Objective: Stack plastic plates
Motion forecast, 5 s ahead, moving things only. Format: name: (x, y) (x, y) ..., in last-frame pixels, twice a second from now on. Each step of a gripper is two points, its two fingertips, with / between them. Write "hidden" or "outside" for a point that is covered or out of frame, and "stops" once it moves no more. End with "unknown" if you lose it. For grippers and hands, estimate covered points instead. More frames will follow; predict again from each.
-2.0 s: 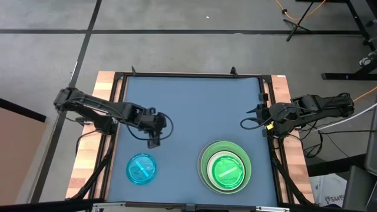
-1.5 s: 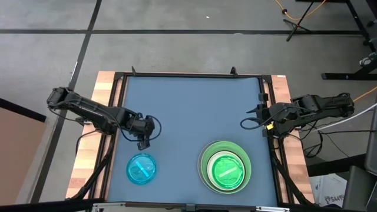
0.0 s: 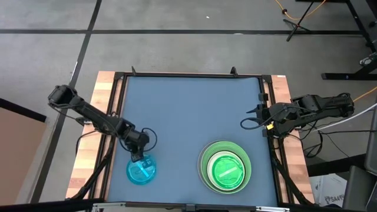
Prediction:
translucent blue plastic plate: (141, 169) (142, 171) (142, 172) (142, 172) (142, 173) (142, 173) (142, 173) (143, 173) (144, 173) (148, 172) (164, 163)
robot's left gripper: (141, 153)/(141, 155) (139, 156)/(140, 158) (141, 155)/(142, 157) (138, 158)/(139, 160) (137, 159)/(137, 161) (137, 159)/(137, 161) (137, 159)/(138, 161) (138, 158)/(138, 160) (138, 159)/(138, 159) (143, 160)/(143, 160) (155, 155)/(155, 155)

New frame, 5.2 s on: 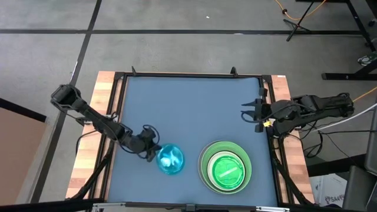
translucent blue plastic plate: (170, 159) (179, 143) (182, 130) (181, 122) (178, 112) (178, 108) (177, 106) (178, 106) (178, 107) (179, 107) (181, 109)
robot's left gripper: (161, 149)/(161, 149) (168, 136)/(168, 136) (170, 126)/(170, 126) (168, 120)/(168, 120) (165, 111)/(165, 111) (164, 107)/(164, 107) (164, 106)/(164, 106) (164, 106)/(164, 106) (165, 106)/(165, 106) (167, 109)/(167, 109) (169, 113)/(170, 114)
robot's right gripper: (241, 111)/(242, 106) (230, 106)/(231, 101) (219, 102)/(221, 97) (210, 98)/(211, 94) (198, 102)/(199, 97) (193, 102)/(195, 97) (191, 100)/(192, 96) (189, 101)/(191, 97) stops

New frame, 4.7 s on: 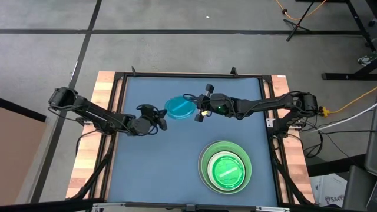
translucent blue plastic plate: (180, 108) (183, 110) (188, 107) (201, 115) (216, 130) (225, 148) (229, 163) (229, 168) stops
robot's left gripper: (167, 110)/(167, 110) (170, 117)/(172, 119) (172, 123)/(173, 125) (170, 127)/(172, 129) stops
robot's right gripper: (190, 99)/(190, 99) (190, 98)/(190, 98) (193, 96)/(193, 96) (205, 100)/(205, 100) (217, 117)/(217, 117) (224, 134)/(224, 134) (227, 147)/(227, 147) (225, 153)/(225, 153) (225, 156)/(225, 156) stops

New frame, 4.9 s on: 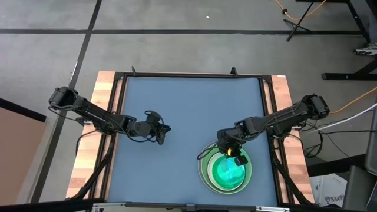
robot's left gripper: (170, 127)/(171, 129) (170, 127)/(171, 129) (170, 127)/(171, 129) (170, 127)/(171, 129) (176, 117)/(177, 119) (178, 106)/(178, 108) (163, 100)/(163, 100) (145, 103)/(145, 103) (139, 107)/(139, 107) (135, 108)/(135, 108) (142, 113)/(142, 113)
robot's right gripper: (226, 158)/(225, 156) (226, 159)/(225, 155) (227, 159)/(225, 155) (232, 156)/(230, 152) (234, 149)/(232, 145) (240, 136)/(238, 132) (248, 124)/(247, 119) (250, 120)/(249, 116) (251, 119)/(250, 114) (250, 120)/(249, 116) (248, 123)/(247, 119)

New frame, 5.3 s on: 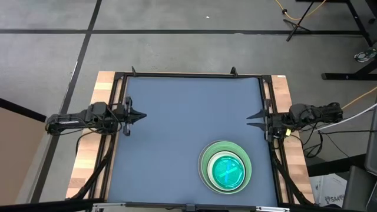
robot's right gripper: (247, 124)/(247, 119) (242, 127)/(242, 123) (239, 129)/(239, 125) (236, 127)/(237, 123) (236, 126)/(236, 122) (235, 123)/(236, 119) (234, 123)/(234, 119) (234, 124)/(234, 120) (237, 124)/(237, 120) stops

